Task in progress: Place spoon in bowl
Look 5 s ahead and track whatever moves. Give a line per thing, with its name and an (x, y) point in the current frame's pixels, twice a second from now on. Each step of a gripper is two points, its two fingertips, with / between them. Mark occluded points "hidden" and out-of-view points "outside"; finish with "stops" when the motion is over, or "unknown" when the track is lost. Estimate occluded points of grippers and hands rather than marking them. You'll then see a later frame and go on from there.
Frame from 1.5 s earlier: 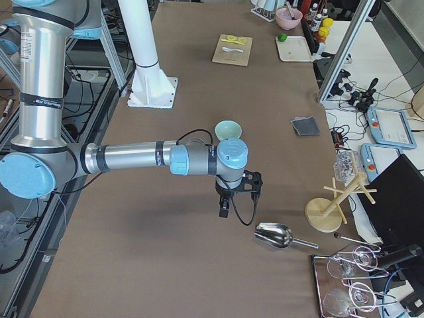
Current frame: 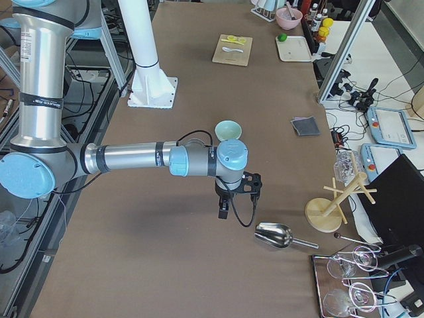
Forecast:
light green bowl: (229, 132) (229, 132) (229, 132) hidden (229, 132) (229, 132) (229, 132) hidden hidden hidden (233, 97)
robot's left gripper: outside outside outside outside outside (258, 1)/(255, 5) (258, 6)/(255, 10) (257, 8)/(254, 12) (257, 9)/(253, 13) (257, 9)/(253, 13) (255, 21)/(252, 24)
robot's right gripper: (226, 192)/(223, 214) (225, 192)/(222, 214) (226, 191)/(223, 213) (234, 178)/(233, 200) (248, 143)/(252, 163) (246, 130)/(252, 147) (240, 128)/(243, 143) (230, 134)/(233, 149) (229, 139)/(230, 145) (232, 131)/(232, 131) (236, 106)/(236, 107)

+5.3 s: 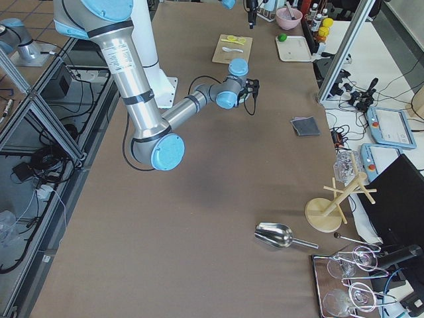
robot's left gripper: (250, 36)/(247, 40) (248, 42)/(245, 47) (249, 41)/(246, 46) (250, 40)/(247, 45) (250, 40)/(247, 45) (248, 40)/(246, 46) (240, 43)/(238, 50) (237, 45)/(235, 51) (235, 50)/(234, 52) (234, 46)/(234, 47) (239, 55)/(239, 56)
robot's right gripper: (235, 97)/(235, 97) (229, 96)/(228, 97) (225, 91)/(225, 91) (232, 93)/(232, 94) (234, 92)/(232, 98) (239, 79)/(236, 92) (245, 83)/(242, 96) (248, 84)/(245, 98) (250, 86)/(247, 100) (249, 86)/(247, 100) (243, 91)/(243, 106)

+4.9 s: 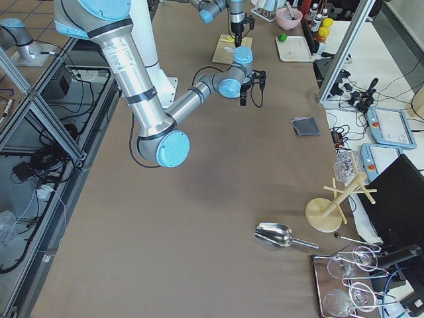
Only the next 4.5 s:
white spoon: (234, 50) (234, 67) hidden hidden hidden (240, 88) stops
robot's left gripper: (238, 51)/(238, 52) (239, 67)/(239, 69) (241, 83)/(241, 85) (238, 76)/(237, 80) (242, 45)/(238, 52) (255, 15)/(250, 22) outside outside outside outside
robot's right gripper: (244, 90)/(243, 104) (243, 101)/(243, 116) (246, 106)/(246, 122) (247, 109)/(246, 125) (245, 123)/(246, 139) (238, 163)/(243, 181) (230, 199)/(231, 221) (229, 205)/(228, 229) (230, 197)/(230, 220) (229, 195)/(228, 218)

